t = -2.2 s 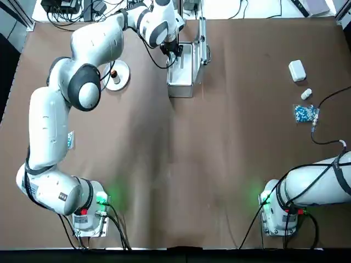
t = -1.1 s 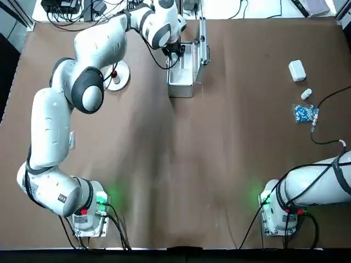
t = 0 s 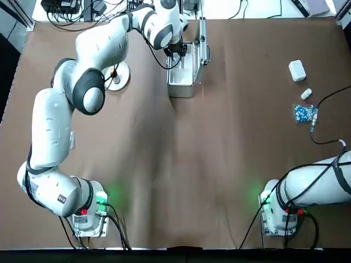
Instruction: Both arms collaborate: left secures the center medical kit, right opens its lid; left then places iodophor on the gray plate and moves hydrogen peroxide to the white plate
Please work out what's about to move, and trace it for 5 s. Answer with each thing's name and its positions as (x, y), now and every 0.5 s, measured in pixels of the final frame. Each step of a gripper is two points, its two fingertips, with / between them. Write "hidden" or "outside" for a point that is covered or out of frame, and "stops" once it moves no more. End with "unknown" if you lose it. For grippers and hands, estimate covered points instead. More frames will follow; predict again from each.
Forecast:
small white bottle with teal label: (174, 59) (174, 59) (174, 59) (174, 59) (174, 59) (174, 54) (172, 46) (157, 36) (139, 35) (120, 34) (98, 37)
left gripper: (172, 59)/(180, 60) (171, 59)/(179, 60) (171, 60)/(179, 60) (172, 60)/(178, 60) (173, 61)/(179, 60) (172, 55)/(178, 54) (169, 47)/(176, 45) (153, 37)/(160, 34) (135, 36)/(142, 33) (117, 36)/(122, 32) (94, 38)/(99, 34)

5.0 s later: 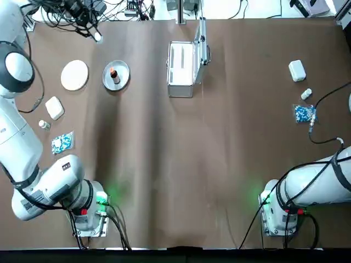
small white bottle with teal label: (98, 37) (83, 46) (76, 58) (70, 64) (69, 68) stops
left gripper: (94, 38)/(99, 34) (78, 45)/(82, 39) (73, 58)/(76, 52) (68, 65)/(69, 59) (67, 69)/(67, 62) (68, 70)/(68, 62) (72, 63)/(75, 52) (76, 54)/(83, 40) (92, 47)/(102, 32) (109, 44)/(123, 32) (111, 39)/(127, 30)

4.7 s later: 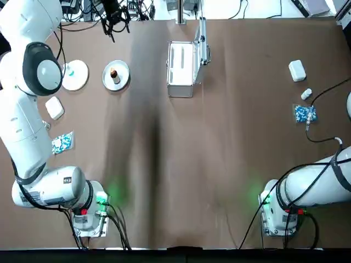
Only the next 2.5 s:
left gripper: (114, 42)/(129, 32) (109, 35)/(125, 27) (104, 29)/(120, 22) (99, 22)/(115, 16) (93, 15)/(109, 9) (88, 12)/(106, 8)

